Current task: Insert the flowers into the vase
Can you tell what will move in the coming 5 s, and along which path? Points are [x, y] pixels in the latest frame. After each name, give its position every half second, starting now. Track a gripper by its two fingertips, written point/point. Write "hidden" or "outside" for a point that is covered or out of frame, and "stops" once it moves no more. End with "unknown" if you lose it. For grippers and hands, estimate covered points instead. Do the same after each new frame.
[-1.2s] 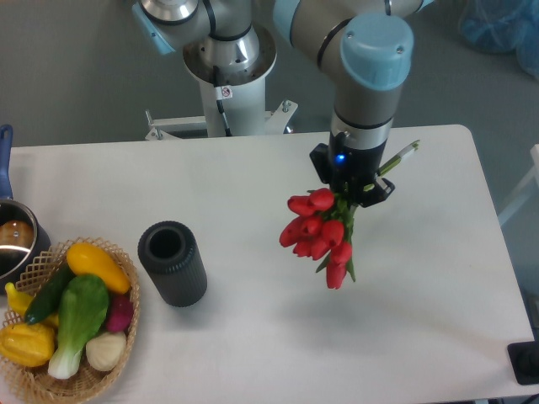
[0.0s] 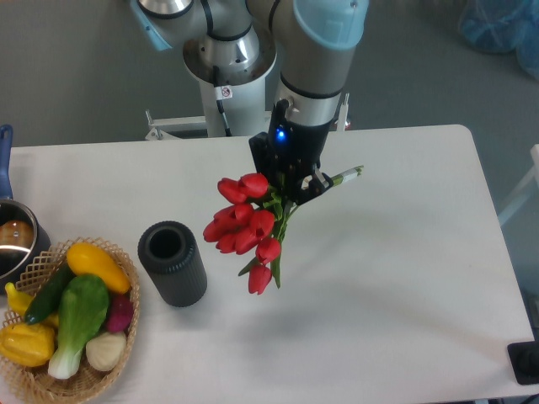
red tulip bouquet: [256, 224] [233, 245] [203, 254] [195, 248] [194, 240] [178, 230] [175, 193] [195, 193] [202, 210] [198, 223] [184, 239]
gripper: [279, 206]/[279, 206] [259, 228]/[259, 228] [225, 247]/[225, 247] [202, 234]/[202, 234] [206, 237]/[206, 237] [189, 231]/[189, 231] [173, 198]/[173, 198] [190, 203]/[190, 203] [195, 218]/[195, 218] [192, 223]/[191, 222] [186, 242]/[181, 236]

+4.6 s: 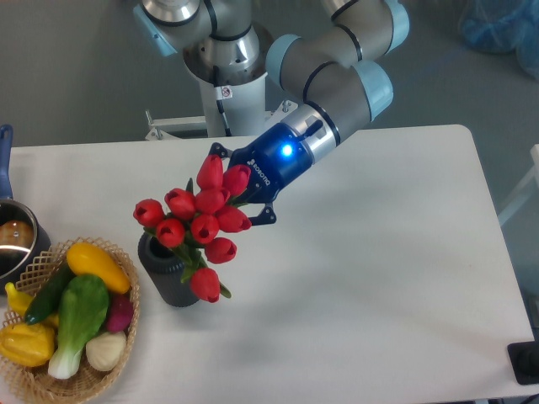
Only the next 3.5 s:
red tulip bouquet: [197, 226] [180, 242] [174, 243] [167, 244] [162, 245] [165, 244] [160, 241] [159, 241]
dark gray ribbed vase: [173, 263] [173, 263] [177, 265] [181, 267] [185, 268] stops
gripper: [192, 226]/[190, 224] [182, 245]/[176, 237] [185, 254]/[166, 232] [201, 261]/[165, 218] [211, 259]/[172, 218] [227, 262]/[185, 224] [241, 264]/[198, 231] [268, 258]/[223, 228]

